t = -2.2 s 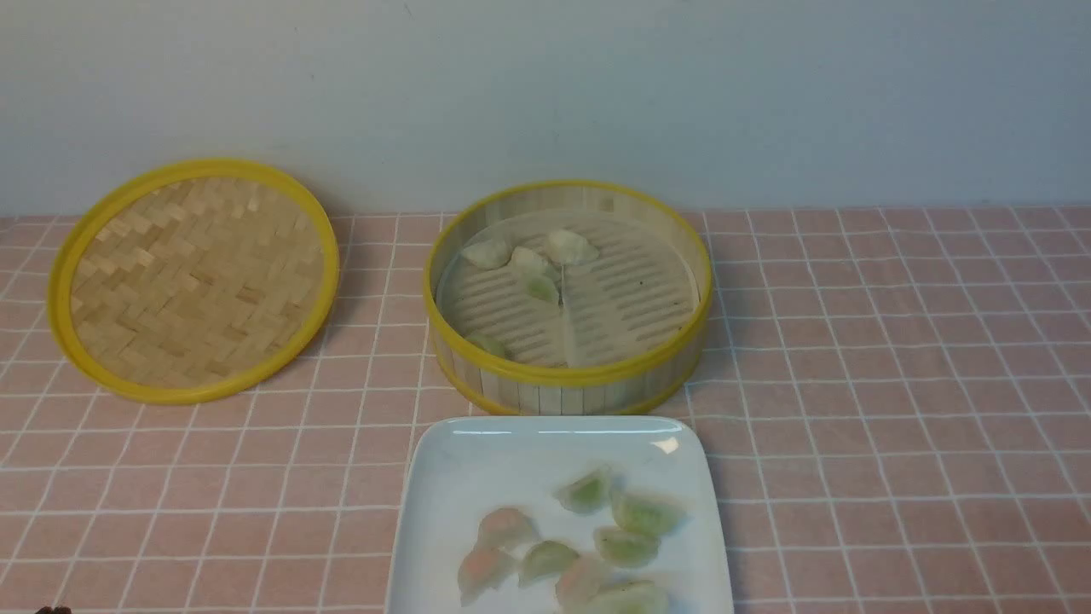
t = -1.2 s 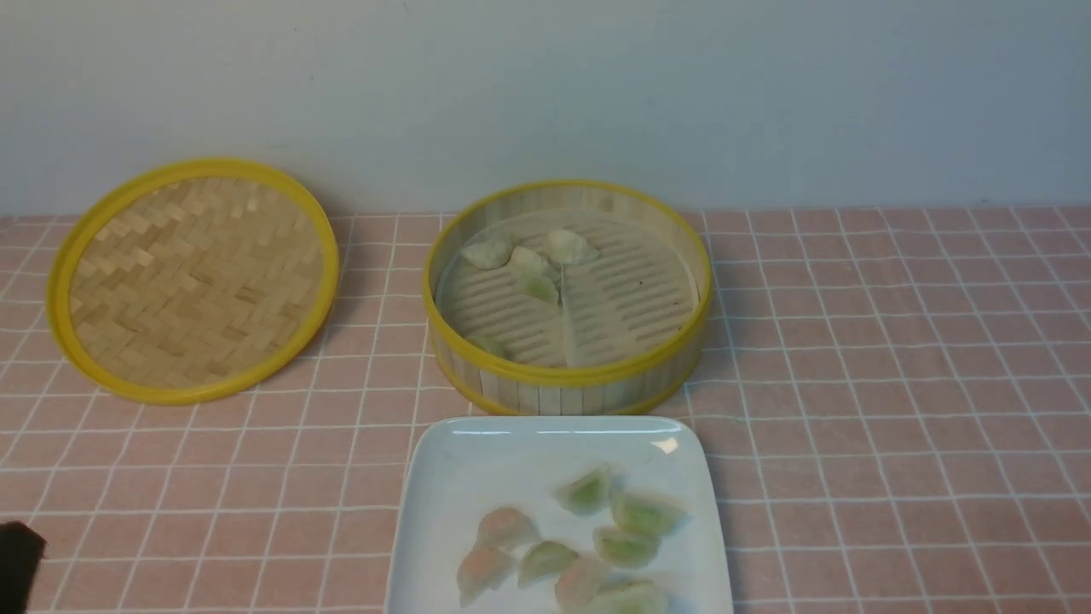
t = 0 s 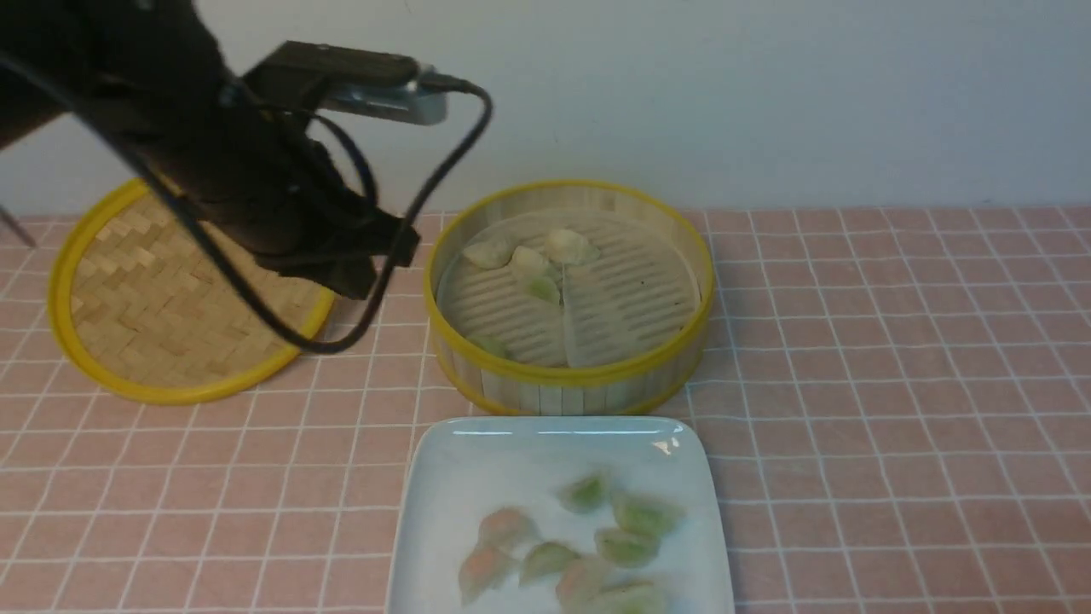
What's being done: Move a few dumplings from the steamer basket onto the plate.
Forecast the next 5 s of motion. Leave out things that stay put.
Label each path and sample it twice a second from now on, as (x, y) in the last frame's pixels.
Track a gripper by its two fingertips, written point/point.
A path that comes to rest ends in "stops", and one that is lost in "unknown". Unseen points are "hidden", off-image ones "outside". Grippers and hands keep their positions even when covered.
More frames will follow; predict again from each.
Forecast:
robot's left gripper: (364, 284)/(364, 284) (498, 289)/(502, 290) (477, 312)/(523, 337) (482, 338)/(510, 352) (504, 264)/(504, 264) (489, 296)/(519, 309) (476, 338)/(521, 354) (499, 337)/(499, 337) (495, 271)/(496, 271) (475, 317)/(523, 330) (476, 349)/(517, 361)

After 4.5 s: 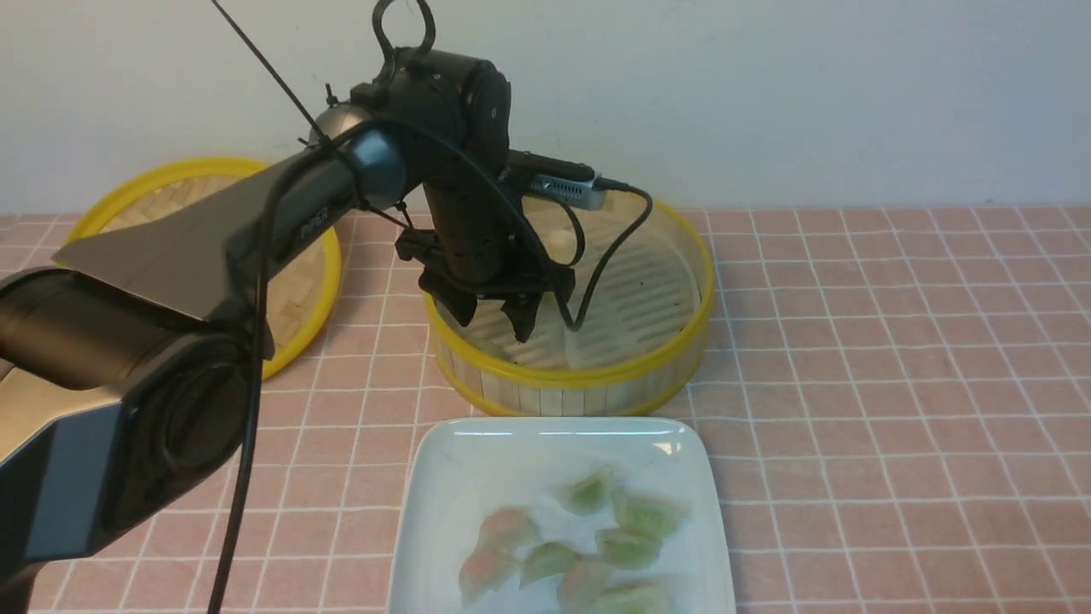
green dumpling: (489, 351) (489, 356) (489, 360) (489, 360) hidden (533, 318) (530, 317) (529, 312) (527, 312) (487, 419) (508, 481)
robot's left gripper: (475, 317)/(523, 330) (476, 349)/(517, 361) (509, 340)/(509, 340) (507, 327)/(507, 327) (487, 354)/(487, 354) (523, 259)/(523, 259) (515, 297)/(547, 309) (513, 310)/(562, 331) (518, 285)/(562, 304) (451, 359)/(506, 380) (476, 466)/(530, 485)

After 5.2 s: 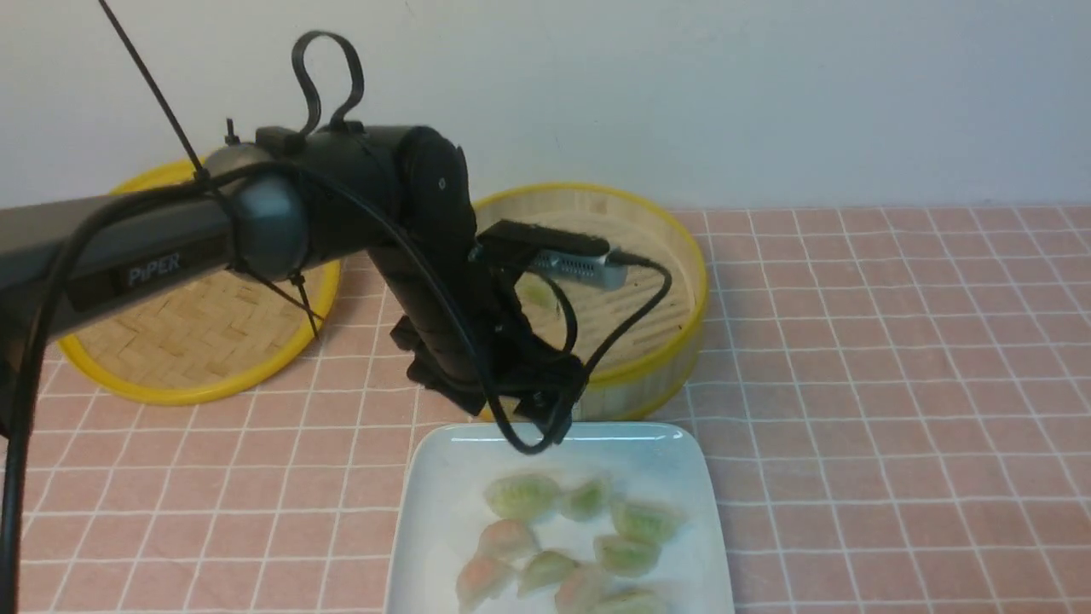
green dumpling: (537, 293) (537, 293) (537, 293) hidden hidden hidden hidden (515, 607) stops
robot's left gripper: (487, 415)/(556, 439) (507, 218)/(573, 234) (521, 286)/(578, 303) (527, 292)/(560, 303) (548, 197)/(586, 206) (468, 467)/(511, 488) (471, 608)/outside (498, 549)/(539, 575) (394, 312)/(394, 312) (170, 354)/(170, 354) (69, 423)/(69, 423)

